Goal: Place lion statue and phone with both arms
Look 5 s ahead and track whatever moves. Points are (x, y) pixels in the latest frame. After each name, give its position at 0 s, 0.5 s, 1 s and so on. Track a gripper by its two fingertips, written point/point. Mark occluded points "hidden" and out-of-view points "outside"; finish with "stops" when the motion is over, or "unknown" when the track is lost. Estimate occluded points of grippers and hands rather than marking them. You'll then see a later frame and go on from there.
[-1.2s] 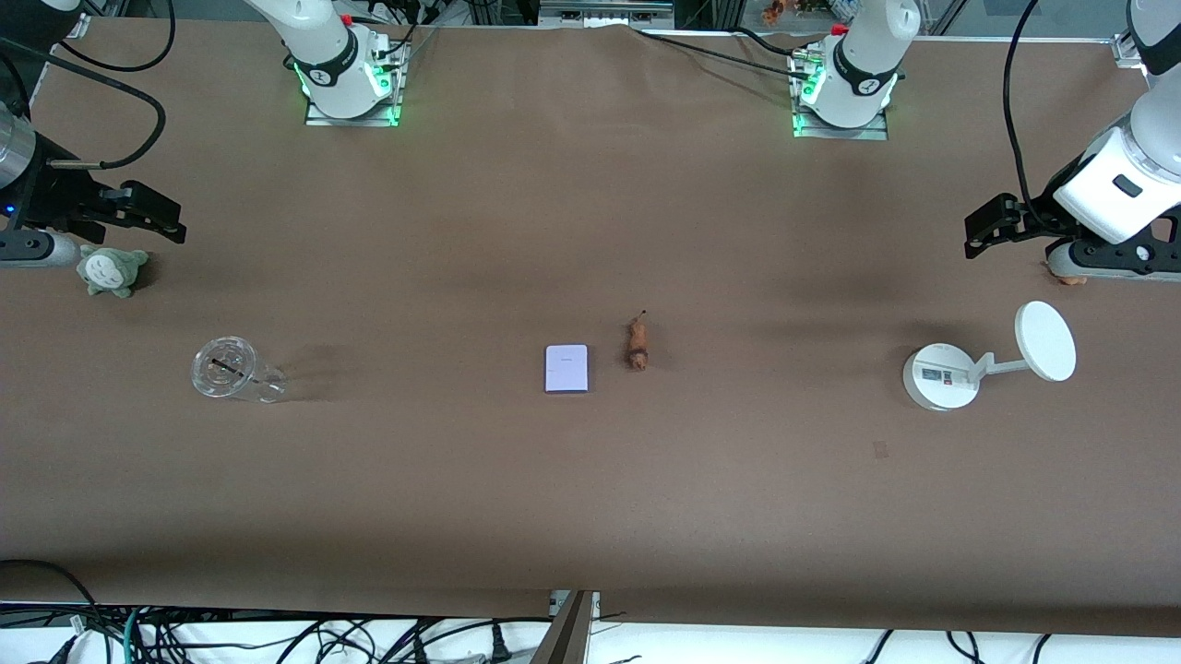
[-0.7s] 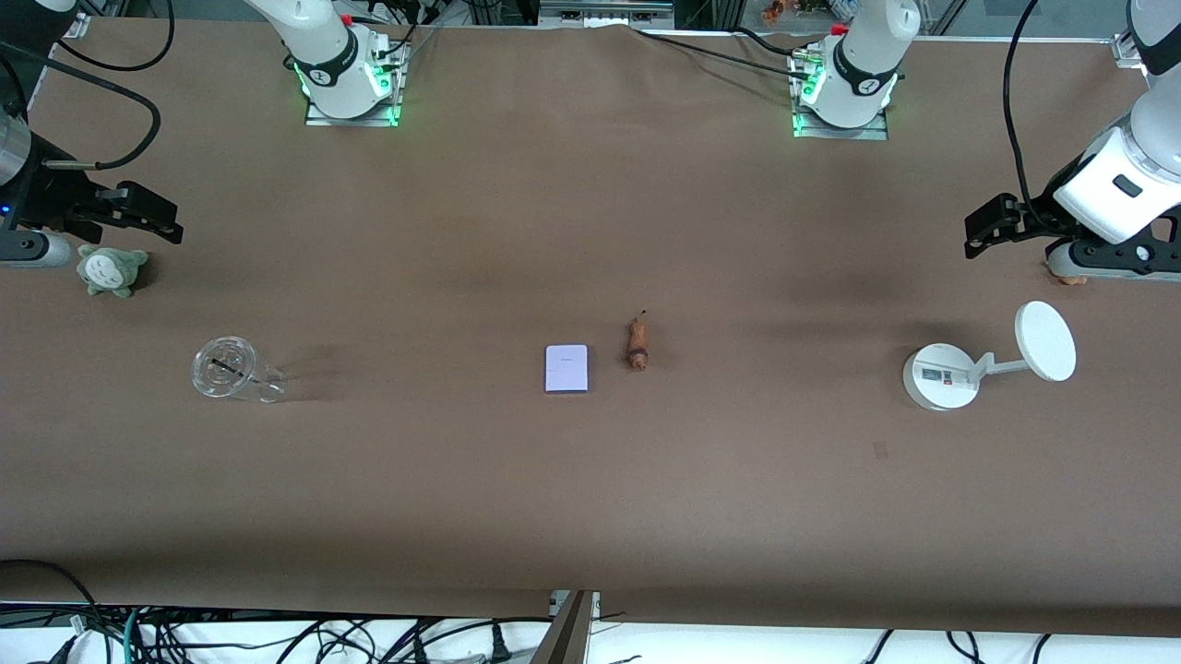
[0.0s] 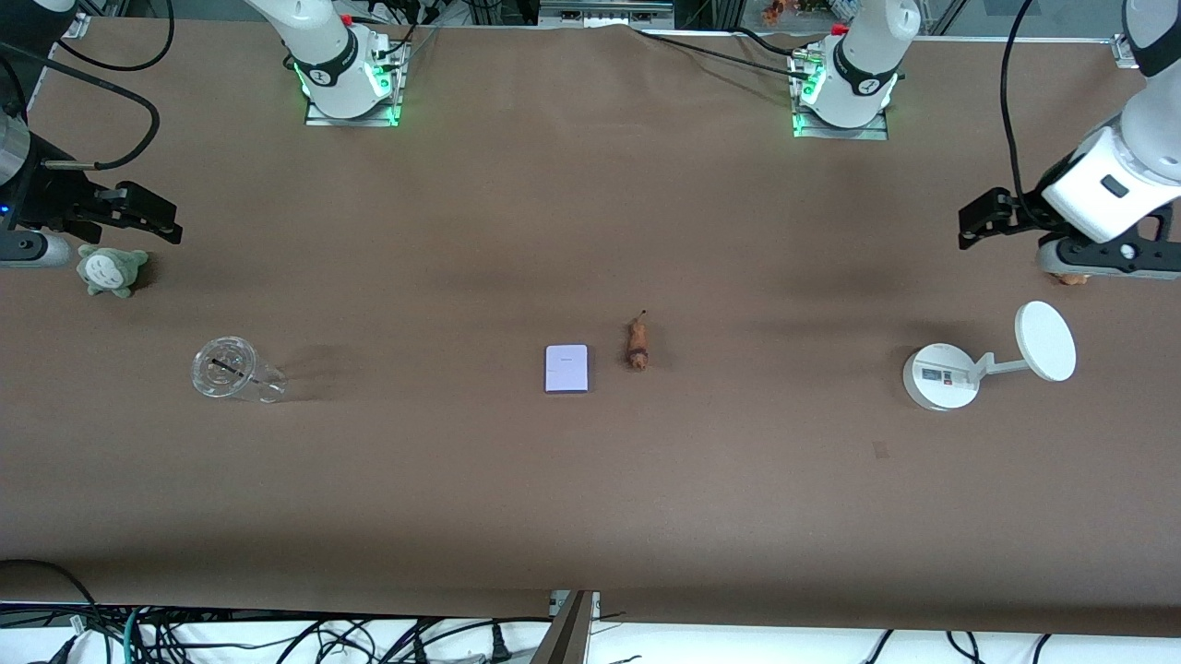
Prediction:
robot's left gripper: (964, 244)/(1038, 248) (901, 240)/(970, 251) (788, 282)/(849, 292) (654, 311)/(708, 313) (618, 335)/(668, 335) (612, 343)/(660, 345) (618, 349)/(651, 351) (643, 359)/(663, 360) (770, 375)/(792, 378) (872, 383)/(894, 386) (872, 382)/(892, 385)
robot's right gripper: (103, 237)/(177, 238) (113, 245)/(185, 245) (165, 283)/(231, 281) (221, 333)/(283, 329) (286, 376)/(342, 372) (363, 384)/(416, 384) (432, 376)/(483, 378) (470, 369)/(520, 371) (520, 361)/(568, 363) (542, 357)/(590, 359) (544, 359)/(591, 360)

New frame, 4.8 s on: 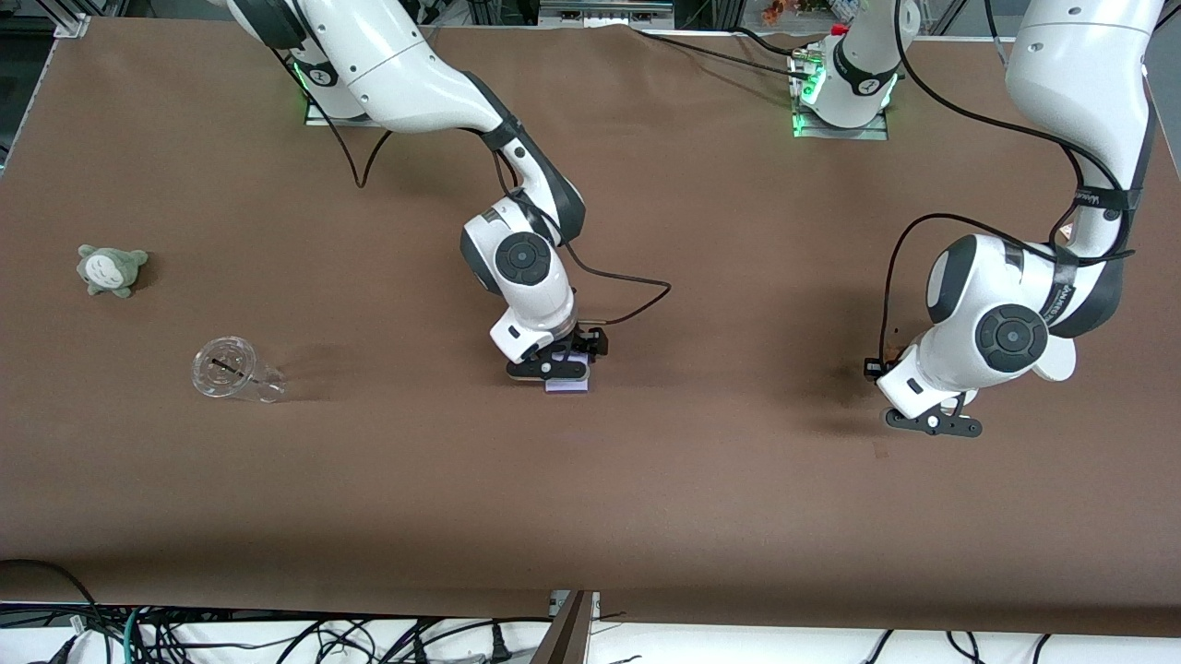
lavender folded phone: (567, 369) (567, 369) (562, 374) (527, 388) (421, 393) (347, 386) (331, 377) (340, 378) stops
robot's left gripper: (878, 379)/(899, 382) (868, 380)/(887, 383) (862, 381)/(895, 385) (889, 375)/(947, 380) (967, 348)/(1039, 347) (1010, 296)/(1090, 292) (1007, 276)/(1088, 273) (1003, 244)/(1082, 243) stops
robot's right gripper: (544, 357)/(591, 358) (543, 360)/(590, 361) (549, 364)/(589, 365) (507, 388)/(550, 386) (374, 402)/(419, 403) (324, 375)/(367, 376) (308, 368)/(350, 370) (319, 370)/(361, 371) (311, 377)/(361, 375) (257, 376)/(315, 371) (150, 335)/(219, 332)

